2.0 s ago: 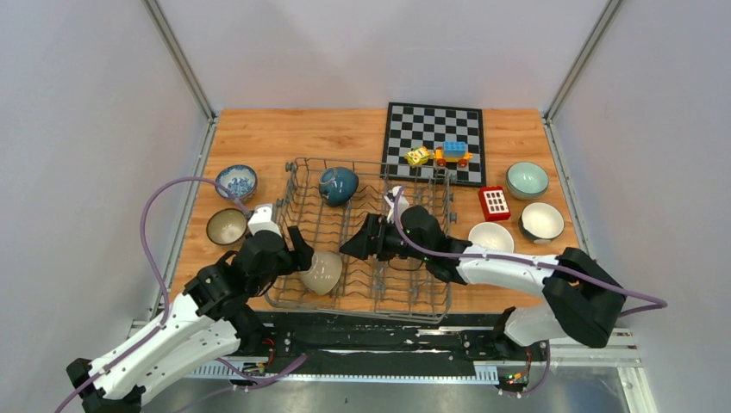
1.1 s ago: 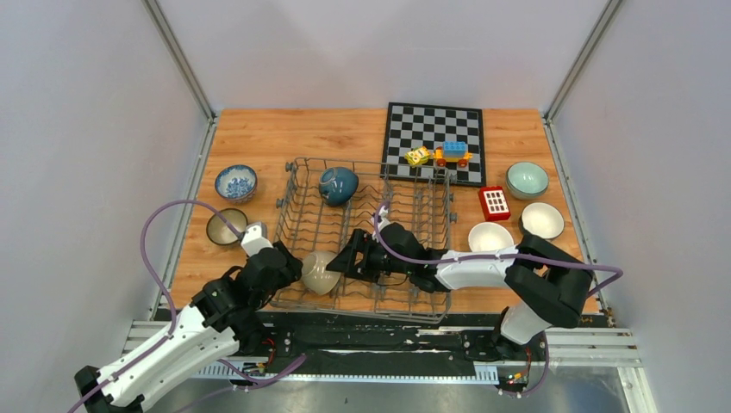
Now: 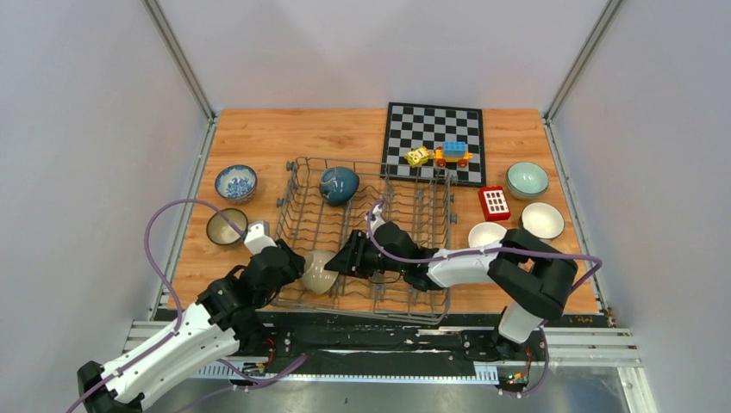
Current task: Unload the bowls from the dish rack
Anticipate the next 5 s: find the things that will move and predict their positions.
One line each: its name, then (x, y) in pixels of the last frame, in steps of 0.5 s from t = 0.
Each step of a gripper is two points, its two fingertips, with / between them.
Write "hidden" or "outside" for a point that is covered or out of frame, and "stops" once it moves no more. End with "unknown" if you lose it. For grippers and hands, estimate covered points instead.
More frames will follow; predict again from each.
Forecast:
beige bowl with white interior: (320, 273) (319, 270) (313, 266) (310, 264) (305, 261) (314, 251) (342, 222) (393, 227) (429, 222) (416, 228) (409, 229)
robot's left gripper: (294, 262)/(304, 259) (293, 265)/(302, 261) (287, 268)/(297, 264) (279, 264)/(294, 259) (268, 253)/(286, 246) (253, 241)/(275, 229) (244, 229)/(277, 217) (301, 196)/(334, 200) (354, 193)/(376, 213) (374, 189)/(401, 210) (371, 205)/(397, 226)
robot's right gripper: (325, 267)/(333, 270) (316, 263)/(322, 266) (310, 263)/(311, 264) (304, 262)/(305, 263) (298, 261)/(298, 261) (301, 257)/(301, 257) (327, 233)/(327, 232) (399, 249)/(400, 247) (418, 254)/(419, 252) (408, 260)/(408, 258) (403, 260)/(403, 257)

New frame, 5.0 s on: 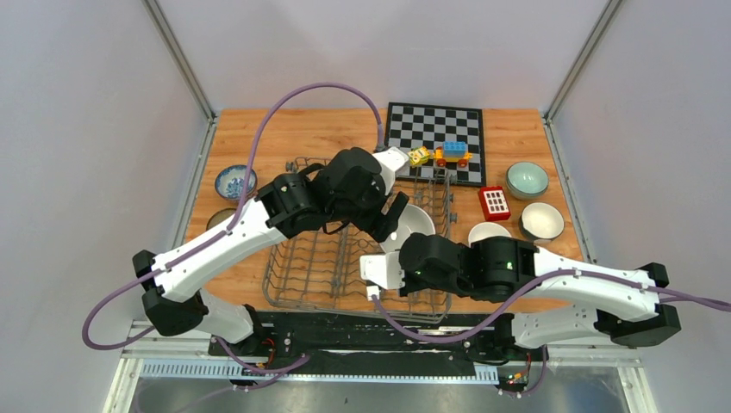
beige bowl with white interior: (408, 229) (404, 232) (401, 233) (400, 234) (399, 235) (393, 229) (363, 202) (354, 205) (352, 209) stops
robot's left gripper: (372, 206)/(397, 227) (371, 201)/(390, 217) (378, 209)/(386, 216) (383, 215)/(384, 216) (385, 216)/(385, 217) (380, 218)/(381, 218) (340, 190)/(340, 190) (331, 211)/(332, 211) stops
robot's right gripper: (403, 259)/(403, 257) (402, 259)/(402, 257) (399, 260)/(399, 258) (399, 260)/(399, 258) (400, 261)/(400, 259) (391, 273)/(391, 243) (399, 217)/(433, 187) (402, 199)/(436, 197) (375, 204)/(395, 202) (371, 205)/(382, 203) (376, 205)/(376, 205)

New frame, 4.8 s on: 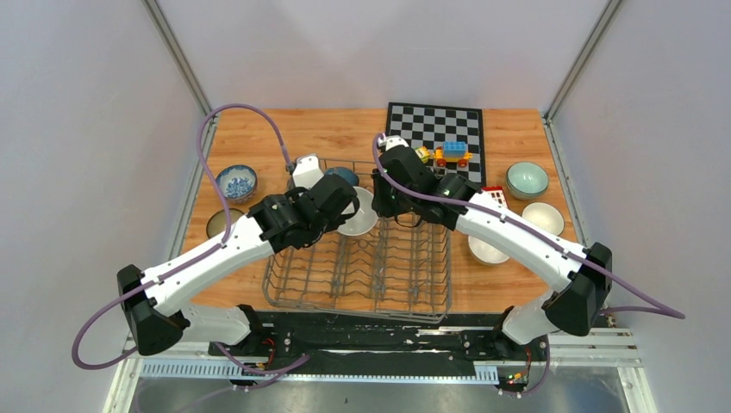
beige bowl with white interior: (355, 212) (360, 214) (412, 208) (484, 234) (491, 230) (491, 234) stops
robot's left gripper: (332, 214)/(332, 214) (329, 213)/(341, 210) (297, 204)/(334, 200) (286, 221)/(322, 218) (297, 226)/(331, 224) (304, 232)/(338, 231) (309, 235)/(342, 235) (312, 237)/(345, 236) (313, 237)/(346, 237) (311, 235)/(344, 235) (299, 219)/(335, 224)
robot's right gripper: (374, 205)/(377, 204) (379, 206)/(379, 206) (438, 197)/(438, 197) (513, 236)/(513, 236) (513, 239)/(513, 239) (511, 244)/(511, 244) (511, 249)/(511, 249) (506, 246)/(512, 251) (505, 236)/(520, 248) (501, 211)/(518, 220) (439, 204)/(456, 202)

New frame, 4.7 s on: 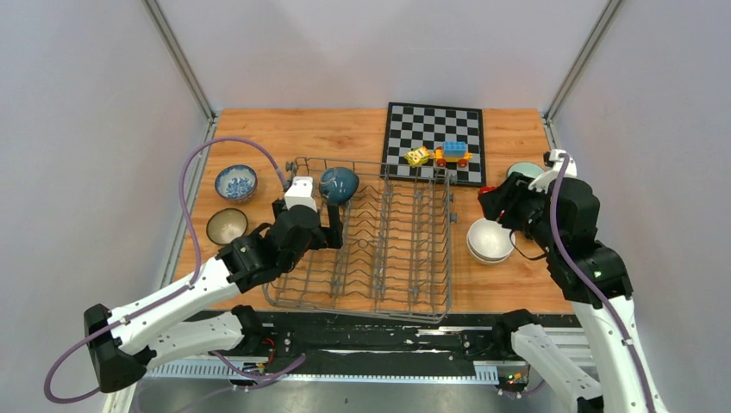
robot's left gripper: (306, 222)/(341, 224) (300, 218)/(336, 227) (305, 208)/(340, 218) (306, 190)/(338, 190) (312, 182)/(333, 178) (309, 176)/(321, 173) (312, 182)/(321, 180) (312, 181)/(322, 178) (310, 181)/(319, 179) stops
robot's right gripper: (481, 195)/(498, 199) (410, 210)/(427, 204) (398, 181)/(414, 180) (370, 176)/(382, 179) (356, 181)/(371, 190) (349, 175)/(361, 186) (348, 176)/(358, 187) (346, 176)/(354, 185) (345, 176)/(354, 186) (344, 176)/(358, 184) (343, 174)/(363, 183)

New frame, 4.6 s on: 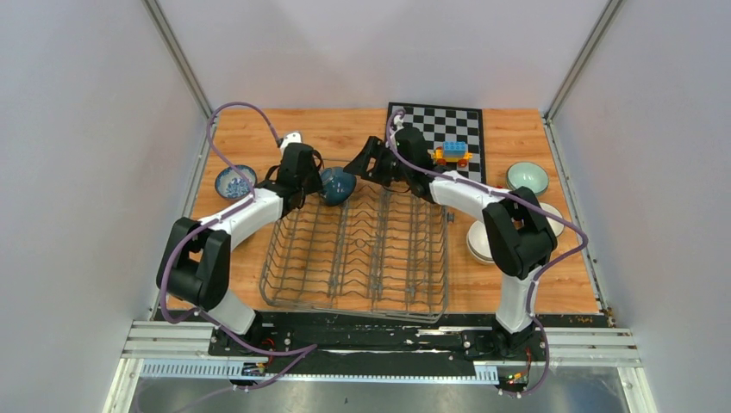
dark blue bowl with tan interior: (336, 186) (335, 186) (335, 186) (334, 185) (331, 184) (329, 183) (327, 182) (324, 183) (317, 181) (313, 177) (320, 172)
robot's left gripper: (307, 182)/(318, 178) (304, 180)/(314, 176) (302, 180)/(312, 176) (304, 180)/(313, 177) (305, 181)/(313, 178) (302, 181)/(310, 178) (299, 181)/(308, 178) (296, 181)/(305, 178) (282, 173)/(294, 167) (269, 172)/(284, 163) (264, 174)/(285, 162)
robot's right gripper: (345, 170)/(361, 177) (342, 174)/(363, 184) (339, 178)/(360, 190) (334, 171)/(350, 183) (332, 176)/(344, 184) (330, 178)/(335, 182) (324, 176)/(325, 177) (319, 177)/(320, 177) (315, 176)/(315, 176) (308, 177)/(308, 178) (318, 169)/(319, 169)

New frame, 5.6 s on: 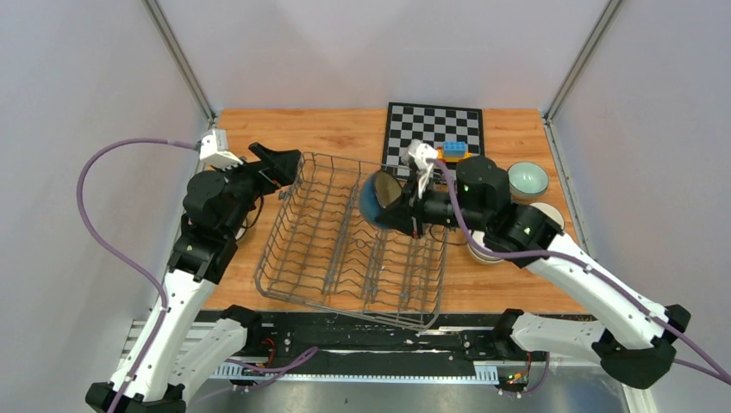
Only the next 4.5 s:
dark blue bowl with tan interior: (380, 200) (395, 226) (402, 253) (399, 268) (396, 271) (395, 270) (391, 270) (388, 273) (387, 274) (382, 277)
robot's left gripper: (271, 160)/(299, 151) (306, 170)/(323, 166) (350, 201)/(373, 214) (346, 226)/(378, 243) (335, 223)/(369, 241) (352, 234)/(382, 255) (362, 241)/(381, 257) (364, 246)/(376, 257) (371, 255)/(372, 255) (367, 256)/(367, 256)
robot's right gripper: (375, 217)/(376, 216) (397, 262)/(397, 261) (400, 280)/(400, 279) (401, 294)/(401, 294) (399, 296)/(399, 296) (399, 297)/(399, 296) (393, 298)/(392, 297) (392, 300)/(392, 299) (392, 301)/(392, 300) (389, 311)/(383, 286)

